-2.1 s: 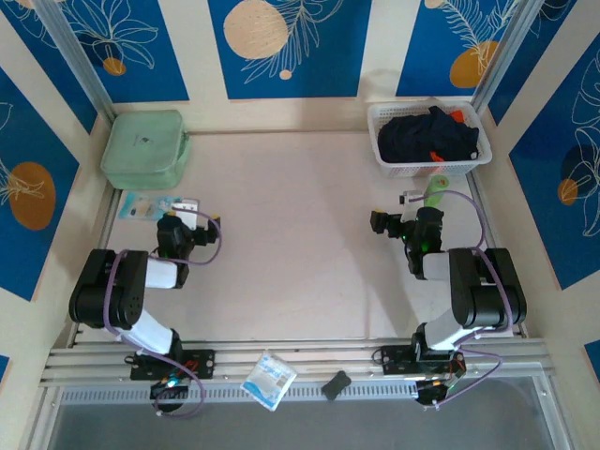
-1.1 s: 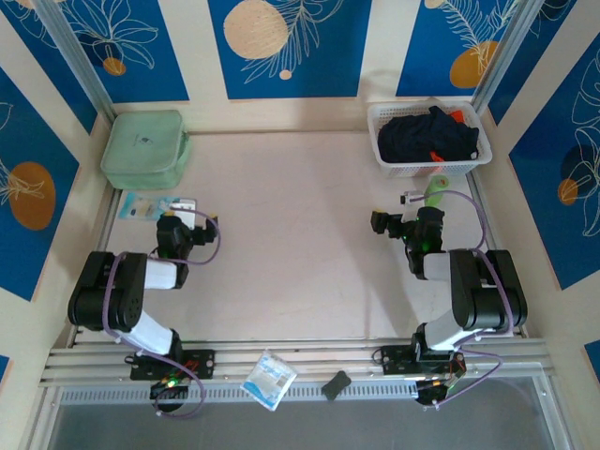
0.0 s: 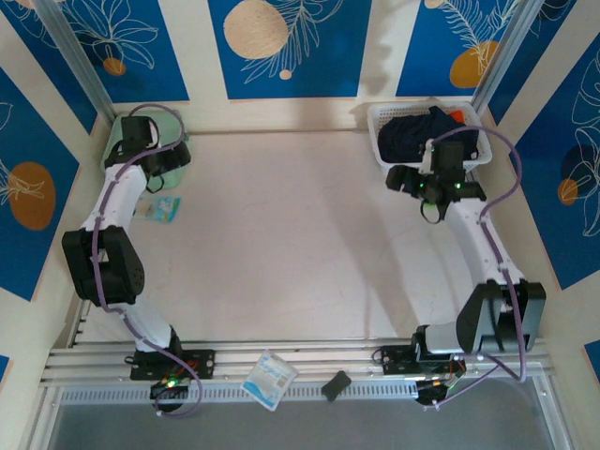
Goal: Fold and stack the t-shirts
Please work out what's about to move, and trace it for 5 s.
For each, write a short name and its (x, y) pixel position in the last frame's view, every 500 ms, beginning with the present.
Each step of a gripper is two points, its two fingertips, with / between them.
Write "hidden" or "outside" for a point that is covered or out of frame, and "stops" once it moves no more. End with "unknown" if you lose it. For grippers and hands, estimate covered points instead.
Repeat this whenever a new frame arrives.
navy t-shirt: (427, 137) (427, 137) (427, 137) (425, 135) (381, 143) (313, 177) (295, 216) (285, 239) stops
orange t-shirt: (429, 138) (429, 138) (429, 138) (428, 139) (421, 139) (411, 138) stops
robot's left gripper: (156, 165)/(182, 155) (162, 175)/(188, 165) (168, 174)/(195, 166) (169, 171)/(197, 164) (184, 171)/(213, 167) (176, 175)/(208, 171) (179, 192)/(213, 188) (223, 223)/(248, 218) (236, 205)/(252, 199) (248, 205)/(249, 205) (239, 184)/(239, 184)
robot's right gripper: (395, 179)/(422, 186) (415, 128)/(435, 134) (405, 136)/(422, 141) (410, 132)/(410, 132) (393, 73)/(393, 73) (314, 120)/(314, 120) (336, 228)/(338, 227) (346, 235)/(371, 237) (330, 265)/(351, 265) (291, 285)/(308, 282) (292, 287)/(292, 287)

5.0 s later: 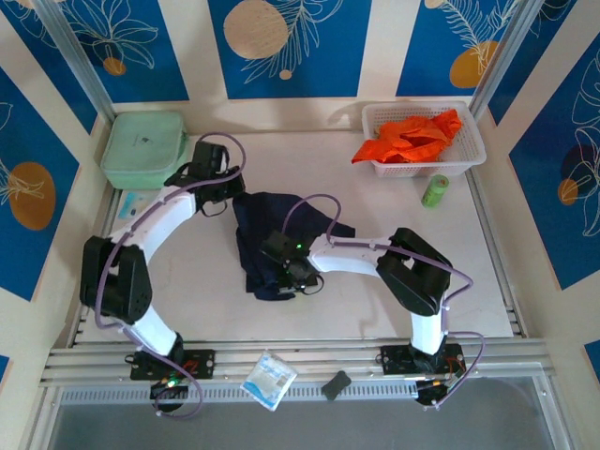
navy t-shirt: (283, 239) (297, 240) (321, 169) (313, 198) (308, 242) (307, 247) (307, 247) (306, 246) (305, 238) (304, 232) (303, 233)
robot's left gripper: (239, 185)/(239, 184) (224, 171)/(225, 171) (223, 102)/(224, 102) (217, 149)/(217, 148) (202, 202)/(227, 198) (289, 251)/(313, 257) (311, 264)/(334, 270) (300, 249)/(301, 249) (195, 205)/(195, 205) (181, 207)/(182, 207) (194, 205)/(195, 205)
robot's right gripper: (292, 287)/(292, 287) (339, 243)/(339, 243) (380, 154)/(380, 154) (374, 179)/(374, 179) (370, 232)/(370, 232) (367, 227)/(367, 227) (368, 234)/(368, 234) (371, 238)/(371, 238) (397, 213)/(397, 213) (394, 193)/(405, 195) (332, 245)/(358, 245)

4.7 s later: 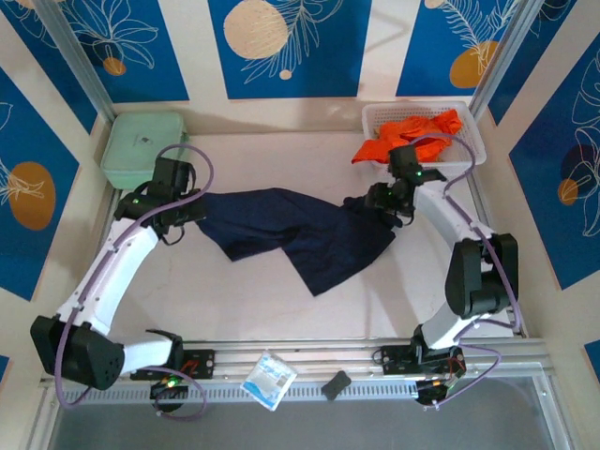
navy t-shirt: (303, 233) (304, 233) (304, 231) (301, 223) (303, 205) (309, 181) (319, 165) (325, 177) (326, 209) (334, 218) (323, 217)
robot's left gripper: (188, 206)/(189, 206) (196, 203)/(196, 203) (199, 206)/(199, 206) (199, 206)/(199, 206) (197, 200)/(198, 199) (192, 132)/(193, 132) (197, 107)/(197, 107) (198, 158)/(198, 158) (190, 206)/(191, 206) (178, 190)/(179, 190) (166, 195)/(167, 195)
robot's right gripper: (374, 203)/(396, 208) (323, 275)/(349, 274) (330, 285)/(330, 285) (333, 239)/(333, 239) (386, 167)/(386, 167) (412, 111)/(412, 111) (430, 91)/(430, 91) (426, 93)/(426, 93) (428, 147)/(428, 147) (426, 116)/(426, 116) (446, 132)/(446, 132)

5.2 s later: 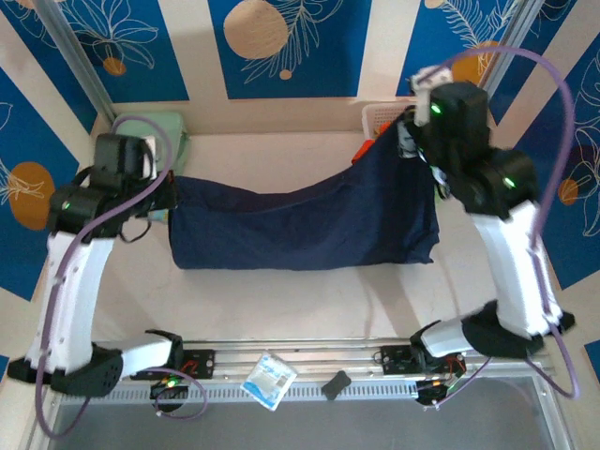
navy t-shirt: (319, 217) (301, 210) (296, 212) (296, 212) (296, 212) (296, 212) (298, 217) (303, 211) (298, 194) stops
robot's left gripper: (166, 187)/(167, 187) (183, 168)/(184, 168) (191, 186)/(214, 177) (182, 178)/(213, 167) (193, 250)/(219, 239) (200, 252)/(221, 244) (213, 249)/(213, 249) (195, 208)/(195, 208) (192, 189)/(212, 185) (179, 180)/(206, 173) (177, 197)/(205, 189)
robot's right gripper: (421, 113)/(421, 113) (366, 109)/(366, 109) (342, 143)/(348, 142) (330, 153)/(356, 149) (362, 228)/(389, 228) (362, 246)/(381, 248) (371, 248)/(371, 248) (373, 200)/(373, 200) (348, 162)/(368, 160) (361, 178)/(380, 178) (373, 197)/(382, 198)

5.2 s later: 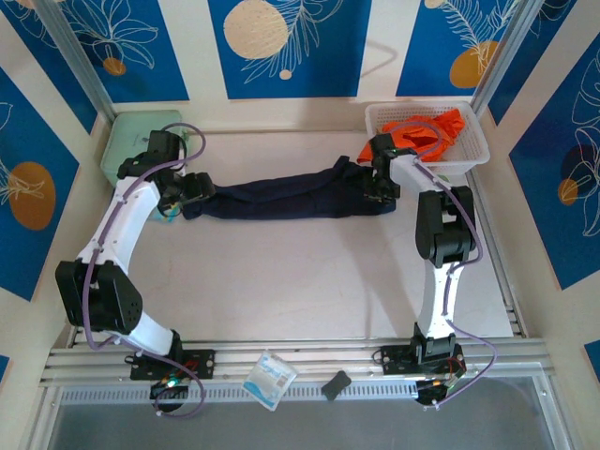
navy t-shirt: (298, 195) (298, 195) (298, 195) (298, 195) (299, 195) (300, 194) (302, 202) (311, 220) (315, 235) stops
robot's left gripper: (178, 200)/(206, 192) (180, 200)/(207, 192) (179, 199)/(206, 191) (179, 199)/(206, 190) (179, 199)/(206, 190) (181, 205)/(207, 197) (182, 211)/(207, 203) (183, 219)/(208, 211) (199, 207)/(220, 199) (215, 195)/(224, 191) (214, 170)/(215, 169)
robot's right gripper: (373, 198)/(380, 199) (372, 198)/(381, 198) (374, 200)/(382, 197) (374, 205)/(381, 202) (374, 204)/(374, 204) (364, 172)/(364, 172) (370, 196)/(370, 196) (358, 278)/(358, 278) (366, 288)/(379, 286) (367, 274)/(386, 273) (363, 242)/(380, 246)

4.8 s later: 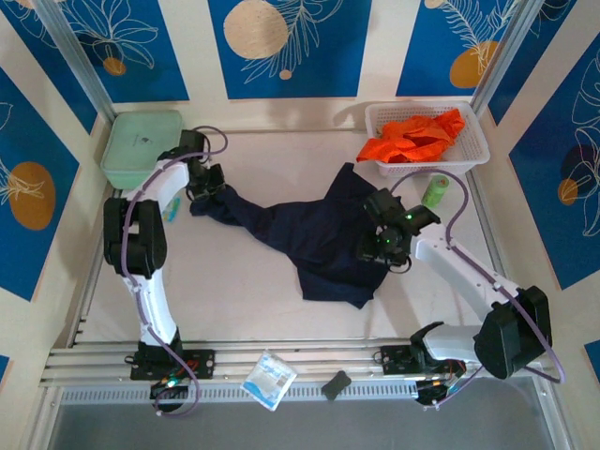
navy t-shirt: (315, 235) (310, 235) (300, 241) (291, 247) (291, 245) (291, 243) (295, 242) (297, 243) (297, 243) (297, 242) (313, 241)
robot's left gripper: (220, 188)/(221, 188) (192, 187)/(193, 187) (175, 269)/(200, 258) (195, 241)/(214, 235) (219, 221)/(233, 217) (223, 201)/(236, 199) (219, 194)/(239, 191) (178, 205)/(203, 198) (166, 246)/(189, 237) (175, 268)/(195, 259) (187, 265)/(208, 255)
robot's right gripper: (367, 255)/(385, 258) (357, 231)/(373, 236) (353, 234)/(369, 238) (328, 257)/(346, 257) (317, 285)/(325, 283) (358, 294)/(358, 294) (375, 289)/(378, 288) (299, 267)/(319, 260) (252, 265)/(268, 253) (257, 253)/(257, 253) (275, 202)/(275, 202)

